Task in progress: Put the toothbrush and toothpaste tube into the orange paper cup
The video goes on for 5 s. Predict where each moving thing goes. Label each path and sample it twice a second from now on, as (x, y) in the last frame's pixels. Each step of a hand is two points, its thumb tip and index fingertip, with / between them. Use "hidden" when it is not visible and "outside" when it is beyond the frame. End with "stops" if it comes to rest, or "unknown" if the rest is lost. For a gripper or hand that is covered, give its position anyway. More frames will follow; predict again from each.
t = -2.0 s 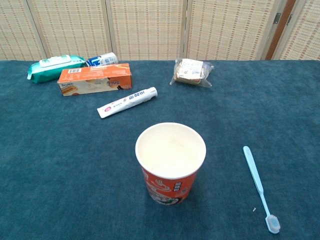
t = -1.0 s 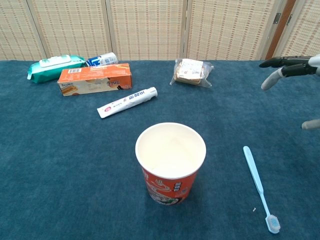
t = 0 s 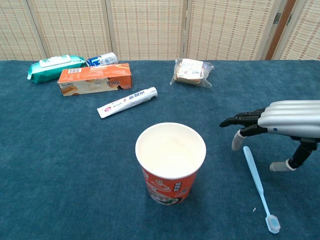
light blue toothbrush: (261, 191) (261, 191) (261, 191) (261, 191) (261, 191) (261, 191) (261, 191) (258, 185) (259, 182) (260, 178) (262, 164)
right robot hand: (271, 167)/(234, 149) (272, 175)/(241, 160) (267, 178)/(242, 165) (264, 182)/(241, 171) (264, 184)/(245, 174) (264, 185)/(247, 176) (263, 185)/(251, 178) (262, 185)/(255, 178) (262, 185)/(258, 177) (263, 181)/(260, 173) (266, 167)/(263, 158)

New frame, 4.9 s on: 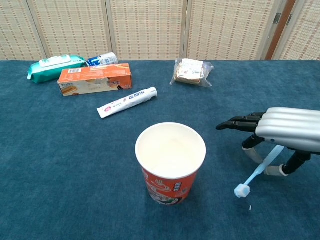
light blue toothbrush: (261, 168) (264, 147) (259, 119) (221, 89) (169, 87) (142, 109) (146, 152) (155, 169) (153, 164) stops
right robot hand: (265, 171)/(262, 163) (270, 150)/(266, 141) (265, 125)/(262, 114) (227, 102)/(226, 89) (182, 106)/(179, 92) (153, 127)/(151, 114) (145, 143)/(127, 117) (168, 124)/(145, 91) (231, 71)/(210, 38) (317, 50)/(299, 20) outside

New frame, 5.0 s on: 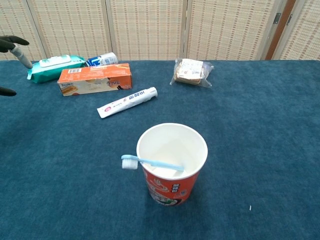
left robot hand: (15, 94)/(30, 67) (54, 89)/(65, 70) (86, 89)/(93, 73) (104, 93)/(109, 80) (112, 101)/(115, 88) (117, 106)/(119, 93) (119, 103)/(121, 88) (117, 99)/(119, 83) (124, 100)/(125, 85) (126, 107)/(133, 76) (120, 108)/(129, 71)

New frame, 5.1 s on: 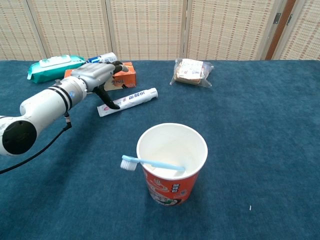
white toothpaste tube: (127, 102) (128, 101) (128, 101) (128, 101) (128, 101) (128, 101) (128, 101) (128, 101) (127, 100) (129, 96) (133, 86)
left robot hand: (118, 107)/(127, 70) (114, 106)/(123, 68) (114, 103)/(123, 64) (125, 105)/(127, 85) (129, 103)/(129, 88) (132, 105)/(131, 91) (130, 106)/(130, 92) (130, 109)/(130, 95) (130, 106)/(130, 95) (132, 102)/(132, 90) (136, 91)/(135, 79)

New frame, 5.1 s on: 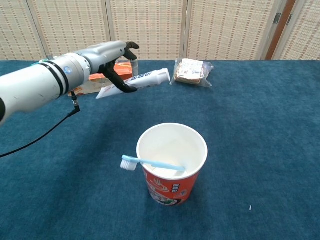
white toothpaste tube: (134, 83) (134, 71) (153, 61) (174, 58) (189, 63) (193, 73) (188, 88) (185, 105) (185, 116) (183, 125) (176, 134)
left robot hand: (137, 89)/(135, 77) (133, 79)/(132, 64) (152, 71)/(148, 56) (175, 66)/(168, 52) (192, 69)/(184, 58) (196, 79)/(187, 67) (190, 95)/(182, 81) (187, 111)/(180, 96) (186, 123)/(179, 104) (184, 135)/(177, 114) (183, 140)/(182, 119)

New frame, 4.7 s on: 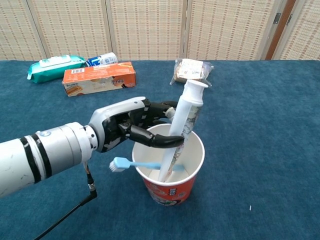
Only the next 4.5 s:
light blue toothbrush: (146, 165) (145, 158) (145, 152) stops
white toothpaste tube: (182, 130) (173, 137) (166, 142) (164, 143) (159, 144) stops
left robot hand: (183, 140)/(177, 119) (183, 139)/(185, 119) (182, 137)/(191, 114) (177, 131)/(183, 93) (162, 120)/(169, 82) (144, 112)/(153, 74) (117, 105)/(129, 65) (65, 101)/(81, 59) outside outside

